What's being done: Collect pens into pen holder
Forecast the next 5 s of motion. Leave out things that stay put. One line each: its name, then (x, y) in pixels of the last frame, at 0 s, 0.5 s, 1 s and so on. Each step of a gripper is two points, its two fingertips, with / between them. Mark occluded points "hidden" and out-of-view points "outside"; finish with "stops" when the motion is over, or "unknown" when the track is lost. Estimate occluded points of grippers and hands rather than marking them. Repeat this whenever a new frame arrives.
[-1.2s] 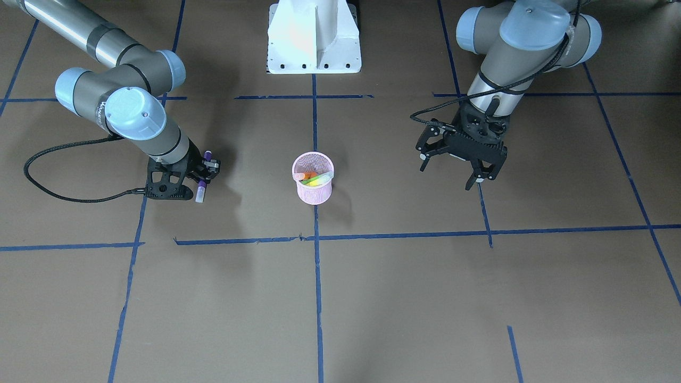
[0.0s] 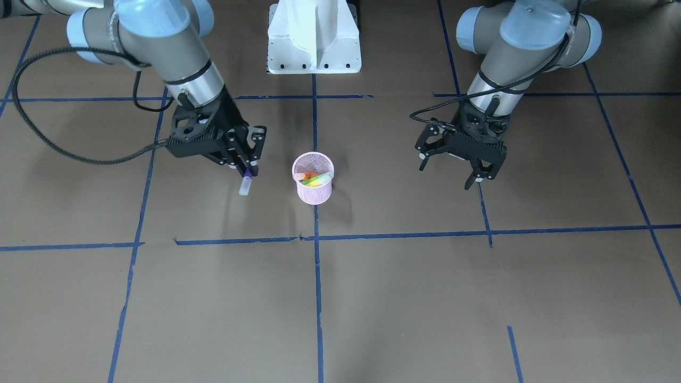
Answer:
purple marker pen: (248, 176) (282, 162) (307, 156) (308, 169) (309, 179) stops
robot's left gripper: (464, 187)/(423, 170) (472, 189)/(431, 173) (477, 191)/(436, 175) (477, 190)/(435, 174) (476, 190)/(435, 174) (480, 191)/(439, 175) (518, 186)/(475, 176) (588, 183)/(543, 175) outside/(635, 158) outside outside
robot's right gripper: (269, 171)/(261, 173) (306, 163)/(298, 165) (315, 160)/(307, 161) (311, 171)/(304, 172) (317, 171)/(295, 173) (324, 158)/(281, 165) (279, 180)/(234, 184) (185, 196)/(137, 201) (79, 198)/(26, 205) outside outside

